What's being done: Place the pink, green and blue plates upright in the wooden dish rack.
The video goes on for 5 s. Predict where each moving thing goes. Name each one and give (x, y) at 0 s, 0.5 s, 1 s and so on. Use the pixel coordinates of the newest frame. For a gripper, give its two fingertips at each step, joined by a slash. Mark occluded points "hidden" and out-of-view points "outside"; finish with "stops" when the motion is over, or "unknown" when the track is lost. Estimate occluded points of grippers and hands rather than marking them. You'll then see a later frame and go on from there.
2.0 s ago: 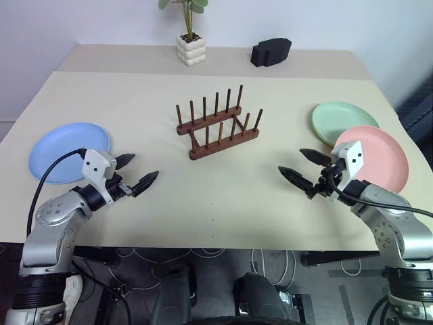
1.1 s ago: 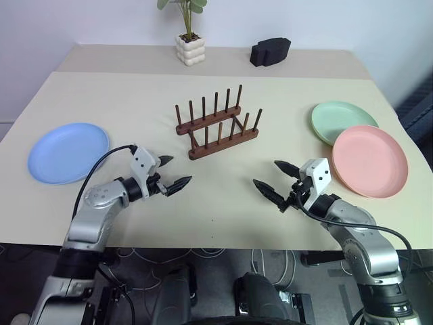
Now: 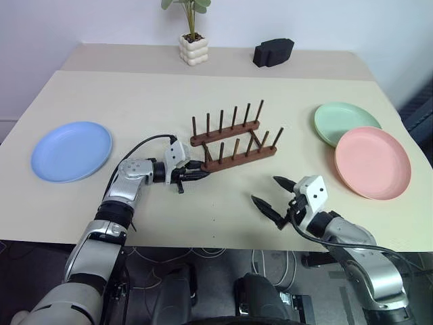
wooden dish rack: (235, 140) (248, 150) stops
pink plate: (370, 162) (370, 162) (370, 162) (370, 162) (370, 162) (370, 162) (370, 162) (373, 161) (342, 117) (288, 61) (288, 79)
left gripper: (205, 163)/(210, 173) (212, 167)/(216, 178) (191, 170)/(195, 182) (218, 180)/(220, 183) (216, 170)/(219, 173) (214, 181)/(215, 184) (220, 189)/(221, 192) (226, 187)/(227, 189) (226, 186)/(227, 189) (226, 183)/(227, 186) (225, 182)/(226, 184)
right gripper: (251, 195)/(273, 177) (253, 201)/(275, 181) (269, 194)/(275, 189) (276, 179)/(279, 177) (277, 172)/(279, 170) (294, 175)/(309, 166) (314, 180)/(336, 167) (334, 184)/(343, 178) (314, 149)/(321, 144) (278, 92)/(290, 88) (288, 89)/(301, 87)

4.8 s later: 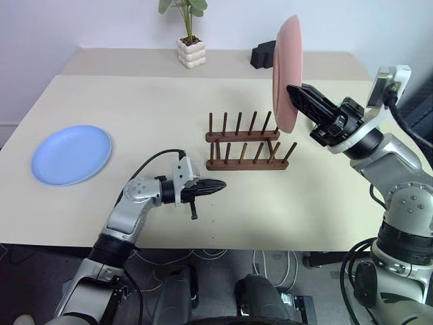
pink plate: (288, 74) (290, 86) (291, 98) (291, 115) (292, 122) stops
green plate: (348, 127) (348, 127) (348, 127) (348, 127) (348, 127) (349, 126) (370, 115) (365, 70) (313, 33) (272, 76) (268, 94)
right gripper: (286, 87)/(300, 84) (291, 94)/(303, 92) (296, 101)/(306, 100) (300, 106)/(309, 106) (353, 98)/(378, 95) (335, 142)/(356, 131) (345, 144)/(355, 136) (340, 96)/(352, 92) (299, 51)/(321, 49) (270, 89)/(287, 90) (265, 103)/(281, 104)

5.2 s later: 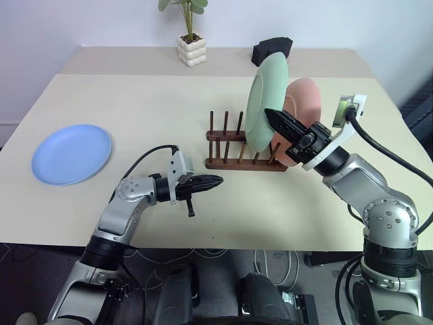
green plate: (267, 102) (258, 121) stops
blue plate: (72, 154) (72, 154) (72, 154) (70, 154) (71, 154) (78, 156) (92, 117) (118, 73) (145, 30) (189, 40) (196, 49)
left gripper: (223, 177)/(224, 180) (223, 177)/(223, 180) (223, 177)/(223, 180) (114, 116)/(140, 122) (31, 145)/(53, 132) (42, 154)/(49, 151) (53, 134)/(57, 133) (74, 87)/(78, 85) (93, 39)/(97, 37) (134, 37)/(137, 35) (142, 44)/(145, 43)
right gripper: (265, 109)/(279, 110) (256, 113)/(275, 110) (258, 88)/(281, 76) (231, 138)/(249, 104) (221, 151)/(238, 112) (222, 152)/(240, 114) (223, 151)/(241, 112) (220, 143)/(237, 103) (203, 128)/(213, 83) (196, 120)/(193, 79) (199, 106)/(196, 100)

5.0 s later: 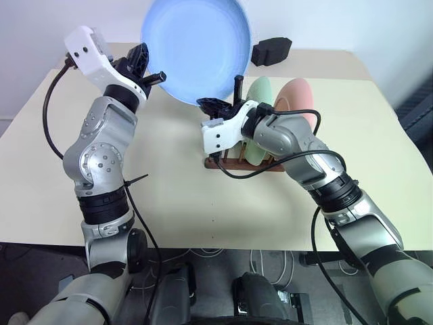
blue plate: (196, 49) (192, 47) (184, 38) (193, 26) (197, 57) (202, 87) (208, 102) (212, 110) (215, 118) (218, 119) (223, 120)
left gripper: (142, 44)/(145, 43) (115, 49)/(129, 39) (52, 74)/(77, 56) (92, 108)/(121, 109) (143, 145)/(164, 160) (153, 148)/(174, 165) (153, 148)/(174, 165) (156, 148)/(176, 167) (158, 148)/(178, 168) (162, 149)/(182, 168) (166, 150)/(185, 168)
right gripper: (199, 106)/(196, 100) (196, 106)/(193, 100) (183, 103)/(180, 97) (175, 78)/(178, 72) (177, 68)/(190, 64) (190, 82)/(202, 82) (200, 87)/(209, 88) (197, 86)/(215, 87) (192, 86)/(221, 87) (234, 109)/(264, 87) (309, 152)/(338, 124)

